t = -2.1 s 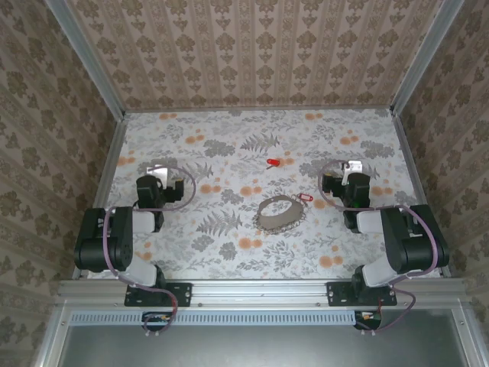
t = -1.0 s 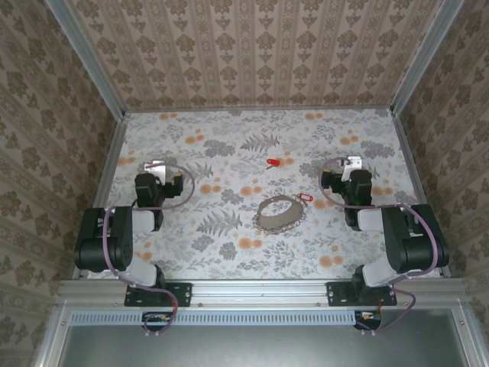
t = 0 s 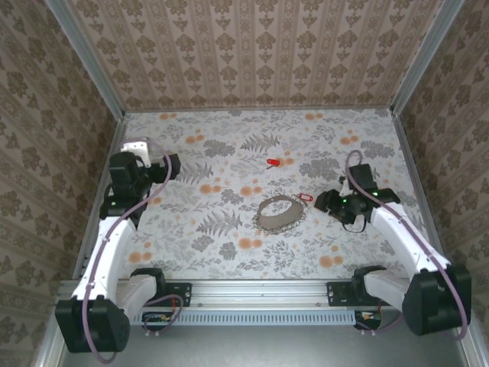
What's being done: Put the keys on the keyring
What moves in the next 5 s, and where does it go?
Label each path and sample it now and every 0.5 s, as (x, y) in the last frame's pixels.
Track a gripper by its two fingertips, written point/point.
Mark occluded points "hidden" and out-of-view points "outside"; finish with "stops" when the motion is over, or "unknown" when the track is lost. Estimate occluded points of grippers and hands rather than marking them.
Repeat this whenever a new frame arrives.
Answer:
metal keyring plate with small rings: (280, 214) (280, 214) (280, 214) (280, 214) (280, 214) (280, 214) (280, 214) (280, 214) (278, 212) (274, 210) (257, 213)
robot's left gripper: (145, 159)/(173, 156) (164, 165)/(190, 164) (174, 168)/(197, 168) (173, 168)/(197, 168) (175, 168)/(199, 169) (176, 168)/(201, 170) (176, 167)/(201, 170) (177, 166)/(202, 170) (178, 166)/(203, 171) (205, 168)/(220, 187) (244, 199)/(245, 215)
robot's right gripper: (317, 206)/(329, 213) (300, 207)/(308, 203) (300, 216)/(307, 210) (302, 217)/(306, 213) (300, 211)/(304, 207) (301, 212)/(305, 207) (301, 210)/(306, 204) (303, 213)/(305, 208) (302, 213)/(302, 213) (290, 198)/(290, 198) (271, 195)/(271, 194)

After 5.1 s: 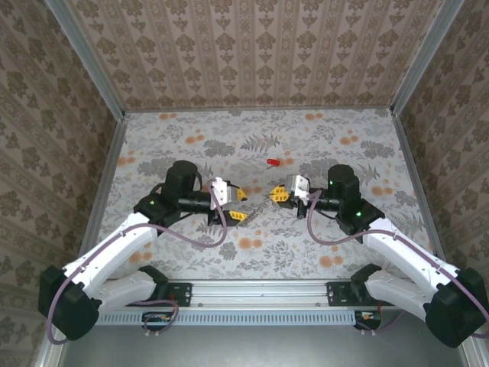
metal keyring plate with small rings: (254, 213) (252, 219) (252, 220) (253, 220) (255, 219) (258, 222) (254, 222) (256, 222) (249, 214) (253, 220) (257, 227)
robot's left gripper: (246, 200)/(247, 216) (251, 198)/(251, 211) (254, 200)/(254, 211) (256, 203)/(256, 203) (253, 203)/(253, 203) (254, 210)/(254, 210) (254, 212)/(254, 212) (255, 211)/(255, 211) (256, 208)/(256, 208) (252, 202)/(251, 215) (249, 213)/(248, 221)
robot's right gripper: (270, 196)/(270, 195) (263, 204)/(263, 203) (258, 205)/(258, 205) (256, 200)/(256, 200) (265, 211)/(266, 202) (267, 213)/(268, 201) (267, 215)/(267, 207) (261, 214)/(261, 207) (261, 210)/(261, 205) (261, 210)/(261, 209) (263, 216)/(263, 216)

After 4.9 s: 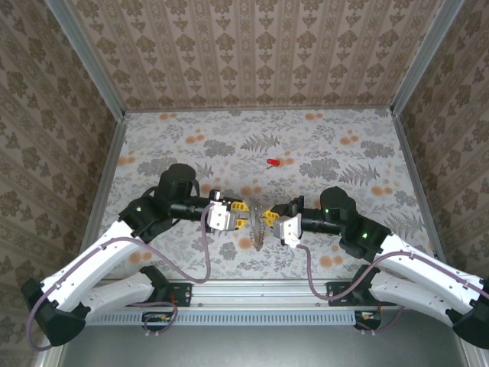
metal keyring plate with small rings: (258, 227) (257, 227) (257, 225) (258, 219) (259, 220) (259, 221) (261, 220) (257, 219) (257, 219) (261, 220) (268, 222)
robot's left gripper: (249, 212)/(247, 220) (252, 215)/(251, 224) (256, 213)/(255, 220) (256, 211)/(256, 211) (255, 210)/(255, 210) (257, 212)/(257, 212) (260, 209)/(260, 209) (261, 209)/(261, 209) (261, 209)/(261, 209) (255, 195)/(254, 219) (253, 189)/(254, 214)
robot's right gripper: (263, 216)/(263, 215) (261, 217)/(261, 217) (260, 214)/(260, 213) (262, 213)/(262, 211) (275, 214)/(276, 205) (268, 210)/(268, 204) (265, 211)/(266, 203) (266, 212)/(266, 205) (265, 210)/(265, 207) (268, 213)/(268, 213) (273, 214)/(273, 214)

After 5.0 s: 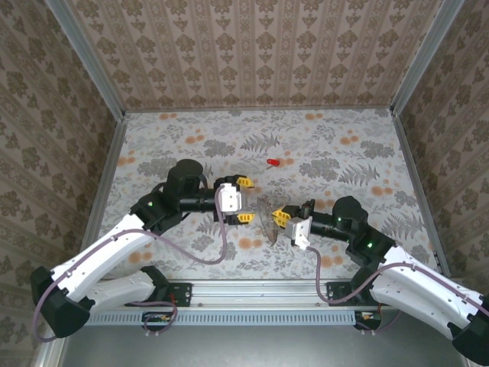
metal keyring plate with small rings: (268, 222) (273, 218) (313, 180) (323, 171) (344, 168) (340, 168) (333, 170) (325, 173) (331, 176) (321, 182) (320, 180)
key with red tag: (273, 163) (273, 163) (273, 163) (273, 163) (273, 163) hidden hidden (254, 185) (245, 190) stops
robot's left gripper: (253, 188)/(254, 214) (253, 173)/(259, 202) (235, 153)/(256, 160) (265, 151)/(279, 153) (270, 159)/(282, 161) (275, 159)/(284, 162) (275, 162)/(279, 163) (256, 178)/(259, 180) (249, 180)/(255, 182) (248, 185)/(253, 187) (245, 185)/(250, 187)
robot's right gripper: (273, 214)/(273, 214) (278, 208)/(278, 208) (322, 170)/(323, 170) (341, 158)/(342, 158) (349, 156)/(349, 156) (349, 155)/(349, 155) (346, 155)/(346, 155) (338, 159)/(339, 159) (331, 164)/(332, 164) (329, 166)/(329, 166) (328, 166)/(328, 166)

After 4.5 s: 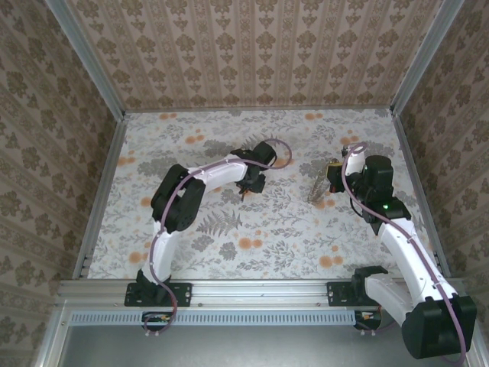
metal keyring plate with small rings: (321, 182) (320, 180) (320, 178) (324, 178) (313, 184) (284, 204) (269, 225) (264, 227) (265, 225) (266, 223) (271, 226)
key with red tag: (244, 192) (244, 193) (243, 193) (243, 193) hidden (252, 188) (257, 204) (260, 207) stops
robot's left gripper: (248, 185)/(253, 187) (245, 185)/(250, 187) (241, 189)/(246, 190) (242, 189)/(244, 189) (243, 184)/(243, 184) (255, 179)/(255, 179) (259, 202)/(259, 202) (263, 203)/(263, 203) (263, 207)/(263, 207) stops
robot's right gripper: (329, 166)/(329, 166) (328, 166)/(328, 166) (328, 166)/(328, 166) (328, 166)/(329, 166) (322, 169)/(322, 169) (287, 198)/(287, 198) (275, 211)/(275, 211) (269, 213)/(269, 212) (268, 212)/(268, 212) (269, 207)/(269, 207) (268, 207)/(268, 207)

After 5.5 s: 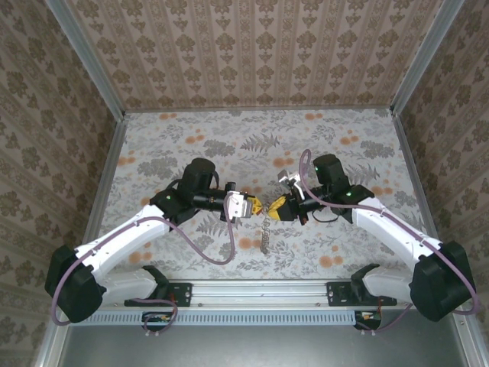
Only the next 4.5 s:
metal keyring plate with small rings: (266, 229) (264, 225) (268, 226) (271, 228) (274, 217) (264, 212) (264, 216) (261, 218) (258, 219) (255, 220)
robot's left gripper: (260, 207)/(260, 207) (261, 207)/(261, 208) (261, 210)/(261, 210) (262, 214)/(262, 214) (265, 210)/(264, 211) (262, 199)/(261, 211) (257, 190)/(258, 202) (255, 190)/(256, 200) (256, 202)/(256, 202) (253, 203)/(253, 203)
robot's right gripper: (268, 213)/(268, 213) (269, 214)/(269, 214) (269, 213)/(268, 213) (268, 210)/(268, 209) (267, 204)/(267, 204) (267, 197)/(267, 197) (267, 199)/(267, 198) (266, 201)/(266, 201) (263, 203)/(263, 203) (263, 210)/(264, 205)

